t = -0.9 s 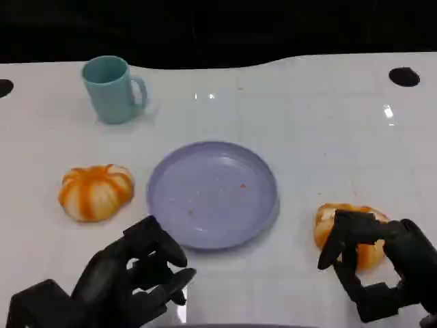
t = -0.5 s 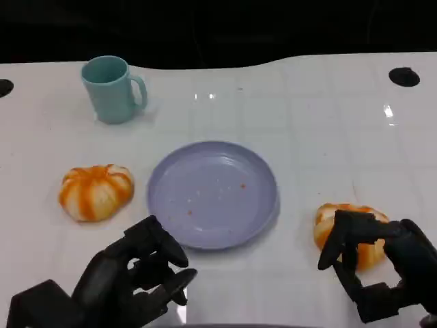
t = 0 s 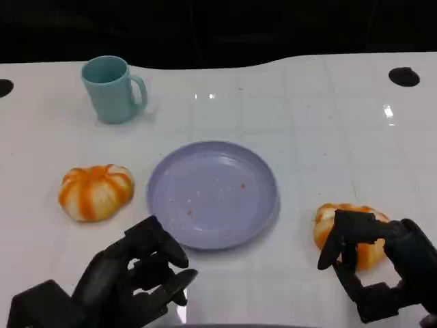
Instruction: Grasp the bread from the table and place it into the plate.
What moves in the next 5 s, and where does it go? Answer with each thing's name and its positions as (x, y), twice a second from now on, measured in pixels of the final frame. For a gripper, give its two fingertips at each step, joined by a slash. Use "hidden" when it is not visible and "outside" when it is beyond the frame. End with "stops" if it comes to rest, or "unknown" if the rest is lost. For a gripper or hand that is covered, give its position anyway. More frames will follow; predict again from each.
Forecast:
orange striped bread roll: (352, 236) (352, 236) (352, 236) (352, 236) (352, 236) (352, 236) (352, 236) (352, 236) (349, 235) (339, 223) (339, 210)
right gripper: (335, 262)/(320, 267) (335, 262)/(320, 268) (335, 262)/(320, 268) (335, 261)/(320, 266) (333, 263)/(304, 220) (370, 279)/(319, 206) (372, 278)/(322, 212) (368, 275)/(324, 217) (357, 265)/(321, 213) (344, 247)/(317, 200) (335, 231)/(322, 195)

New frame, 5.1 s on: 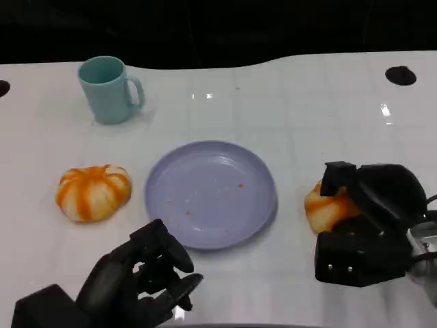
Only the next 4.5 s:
orange striped bread roll: (339, 207) (334, 186) (305, 171) (261, 172) (211, 193) (188, 204) stops
right gripper: (333, 228)/(324, 194) (326, 214)/(320, 177) (297, 199)/(290, 162) (254, 200)/(246, 162) (225, 196)/(211, 149) (222, 195)/(205, 135) (244, 208)/(227, 137) (289, 228)/(268, 199) (330, 264)/(313, 262) (333, 264)/(316, 263)

